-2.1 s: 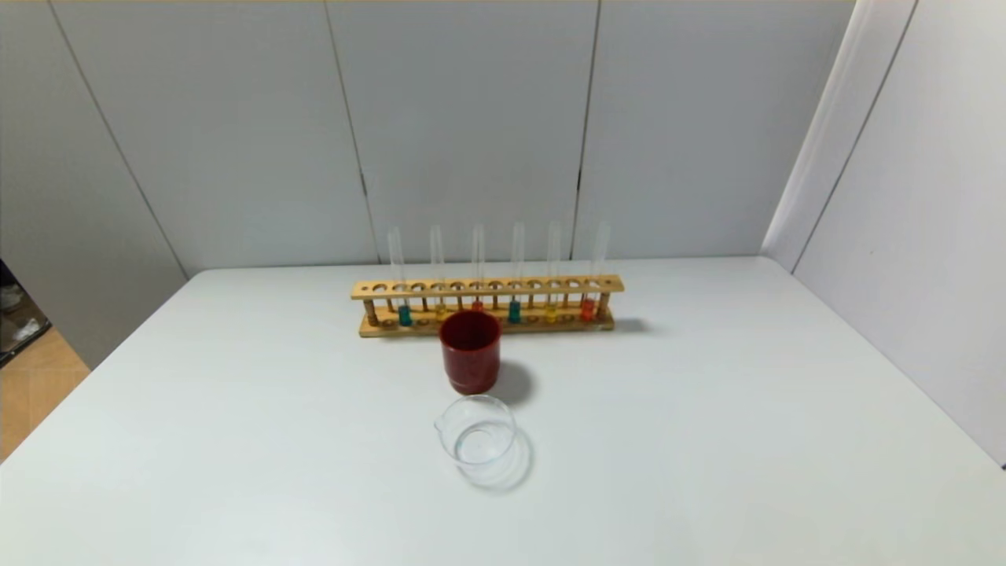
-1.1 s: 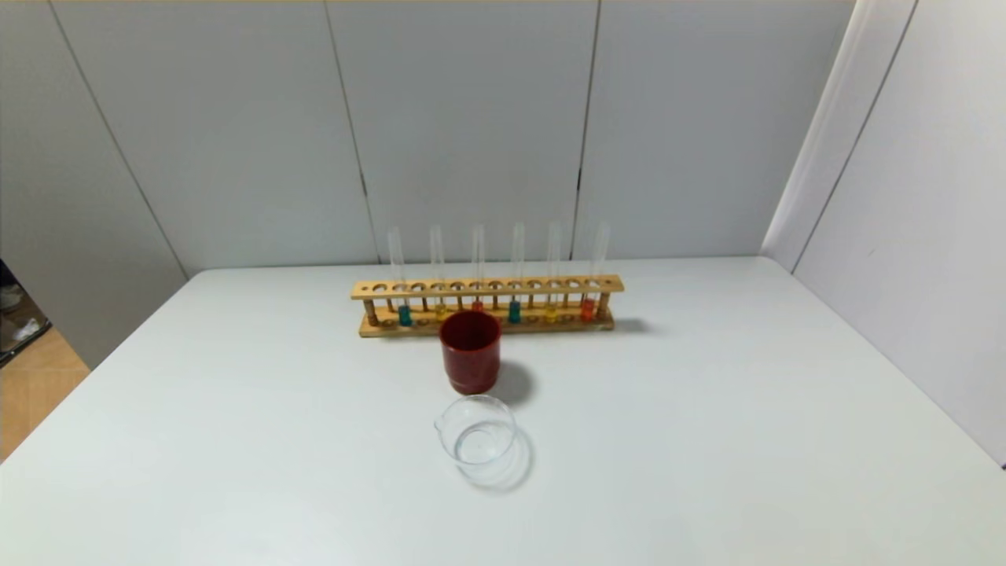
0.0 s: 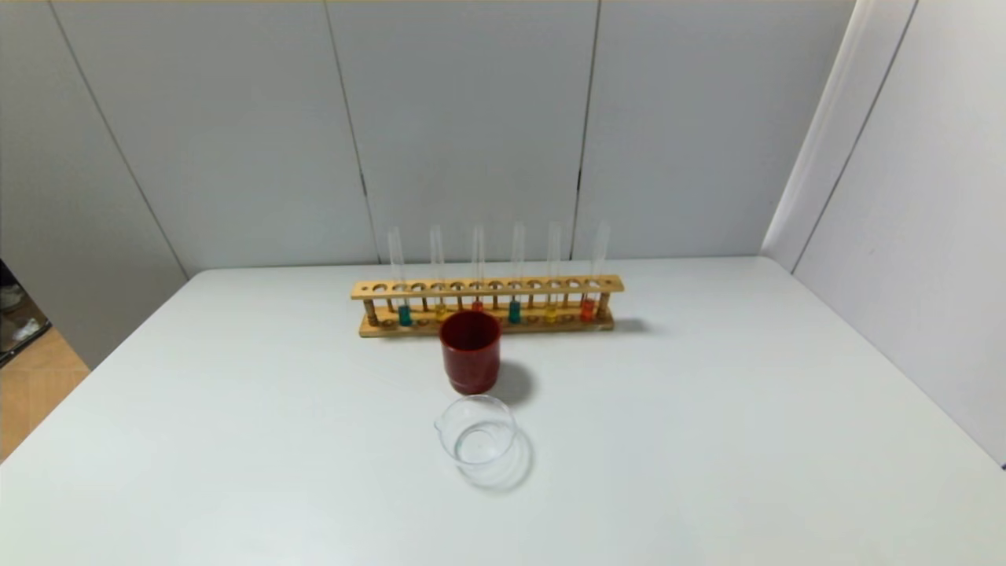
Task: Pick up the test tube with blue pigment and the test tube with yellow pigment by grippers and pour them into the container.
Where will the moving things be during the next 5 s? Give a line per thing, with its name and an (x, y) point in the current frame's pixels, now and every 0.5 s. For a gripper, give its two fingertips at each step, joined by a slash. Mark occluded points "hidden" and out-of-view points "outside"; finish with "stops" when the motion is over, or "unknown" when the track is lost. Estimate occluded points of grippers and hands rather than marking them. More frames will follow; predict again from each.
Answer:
robot's left gripper: outside outside outside (42, 170)/(152, 184) (252, 198)/(327, 206) (329, 237)/(394, 240) (345, 248)/(411, 252) (359, 237)/(422, 240) (365, 248)/(425, 251) (365, 253)/(424, 256) (365, 257)/(424, 261)

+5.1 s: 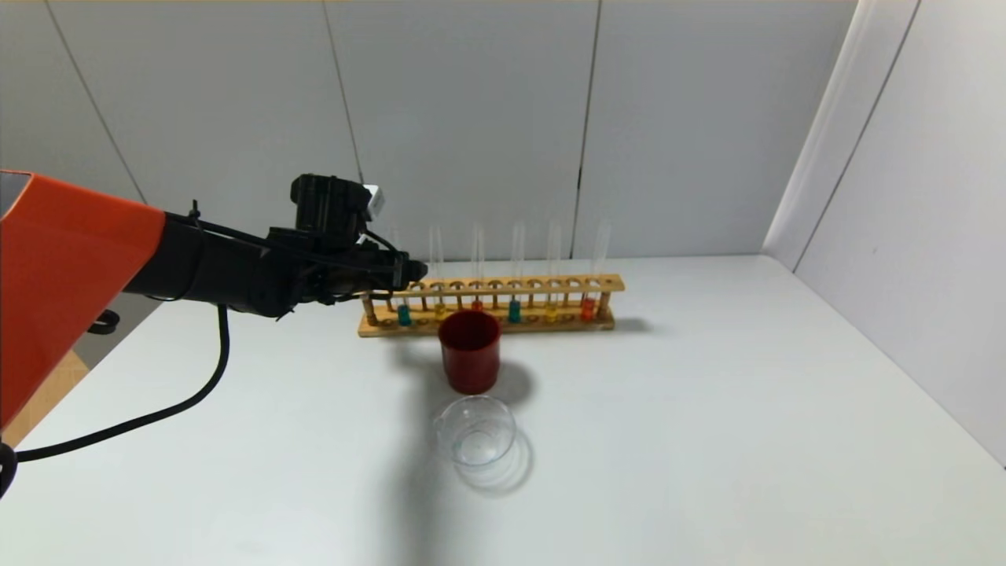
test tube with blue liquid: (399, 277) (399, 277) (399, 277) (397, 266) (380, 240) (345, 206) (309, 200) (268, 240) (242, 301) (249, 356) (276, 387)
robot's left gripper: (366, 258)/(424, 261) (374, 261)/(416, 264) (392, 262)/(400, 263) (392, 250)/(400, 250) (375, 219)/(384, 220) (341, 185)/(351, 187) (308, 181)/(319, 183) (261, 222)/(273, 226) (234, 290)/(246, 294) (255, 345)/(266, 351) (280, 369)/(291, 378)

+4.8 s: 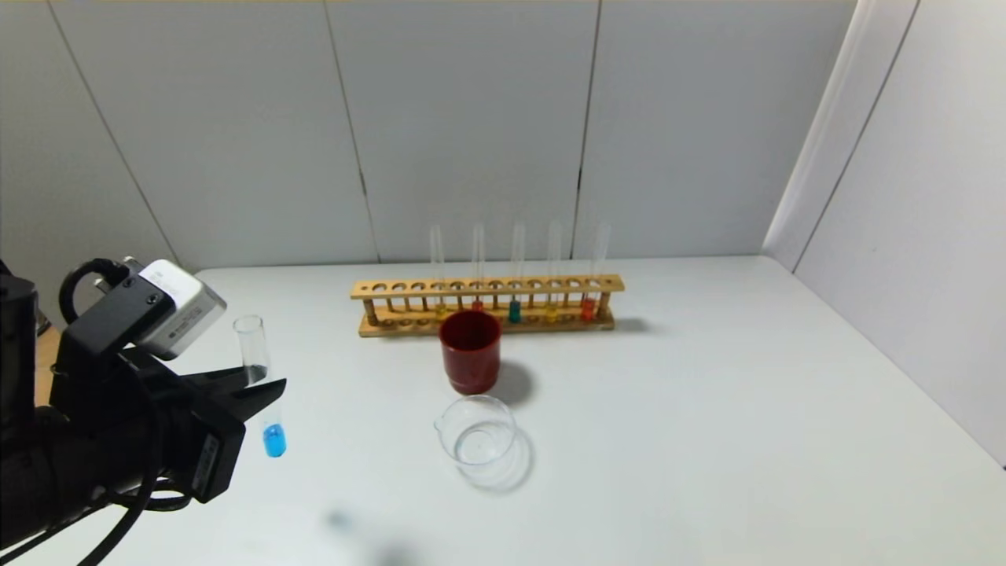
test tube with blue liquid: (261, 387) (299, 387) (338, 388) (349, 388) (357, 387) (365, 386) (371, 382) (380, 382) (387, 381) (383, 386) (386, 397)
robot's left gripper: (267, 368)/(279, 375) (314, 352)/(324, 360) (353, 360)/(363, 368) (355, 359)/(363, 368) (365, 358)/(372, 368) (375, 354)/(381, 364) (379, 352)/(383, 363) (386, 350)/(389, 361) (391, 358)/(394, 369) (387, 371)/(389, 383) (394, 383)/(395, 395)

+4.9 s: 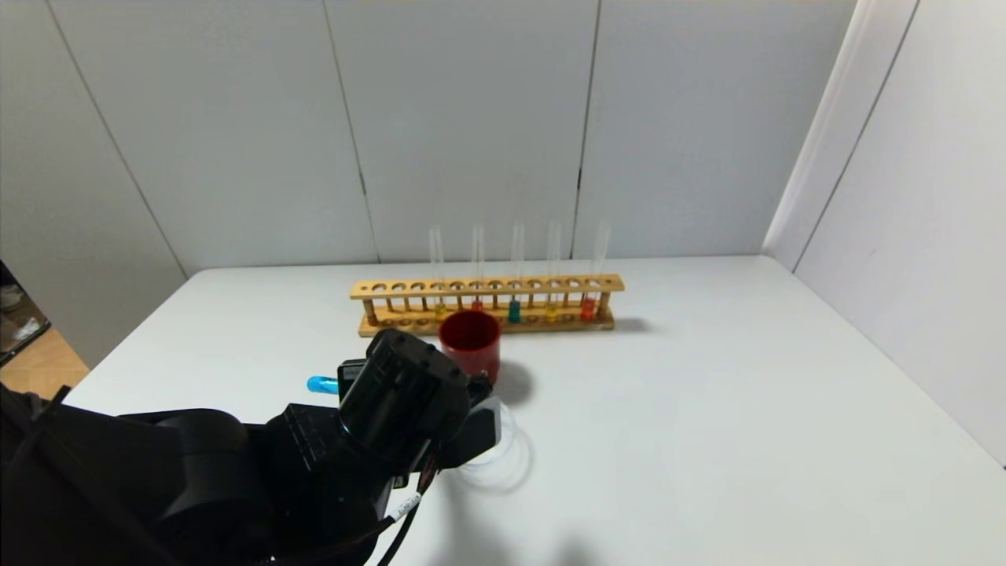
robot's left gripper: (395, 382)/(396, 393) (388, 393)/(388, 405) (389, 393)/(388, 405) (403, 387)/(402, 399) stops

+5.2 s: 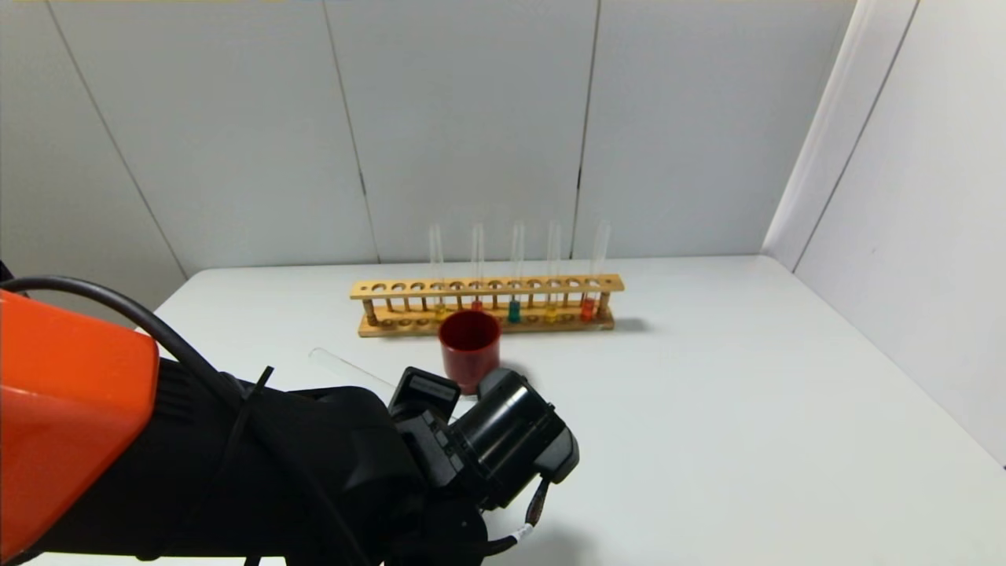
test tube with blue liquid: (393, 390) (400, 388) (400, 388) (400, 388) (402, 388) (404, 388) (405, 382) (405, 376) (404, 364) (403, 352) (386, 346)
robot's left gripper: (409, 390)/(405, 401) (415, 389)/(409, 400) (413, 391)/(406, 402) (418, 393)/(411, 404) (420, 394)/(414, 404) (420, 393)/(414, 404) (419, 391)/(412, 402) (422, 383)/(415, 394) (432, 354)/(430, 366) (429, 345)/(431, 357) (415, 332)/(424, 342)

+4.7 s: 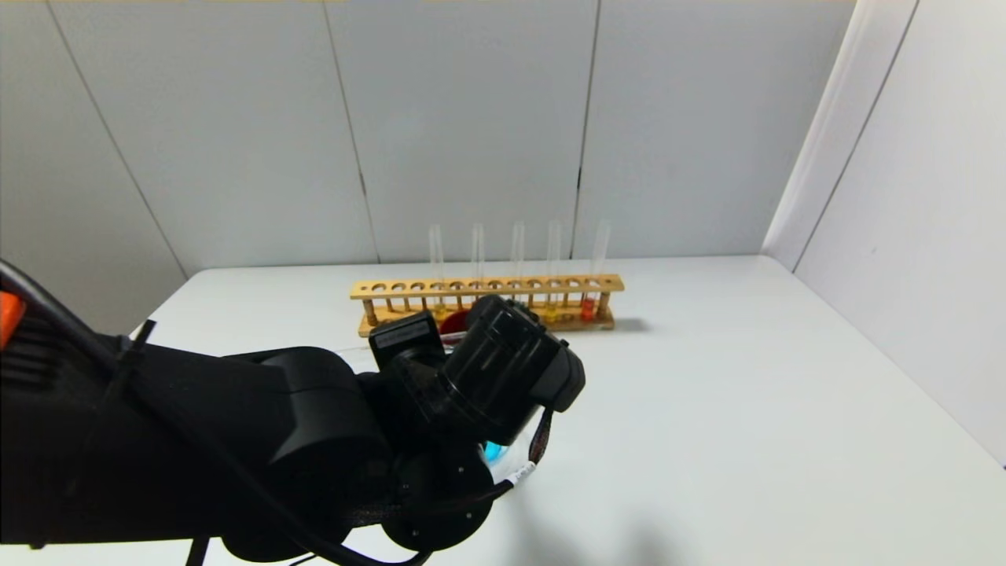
test tube with blue liquid: (395, 344) (381, 347) (371, 345) (367, 320) (370, 285) (412, 266) (459, 270) (472, 292) (475, 309) (478, 323) (479, 329)
robot's left gripper: (420, 337)/(424, 348) (420, 342)/(430, 350) (393, 345)/(405, 350) (353, 314)/(368, 316) (365, 274)/(379, 274) (406, 244)/(419, 244) (456, 253)/(468, 253) (468, 273)/(479, 274) (477, 293)/(488, 294) (481, 312)/(492, 313) (479, 316)/(497, 319)

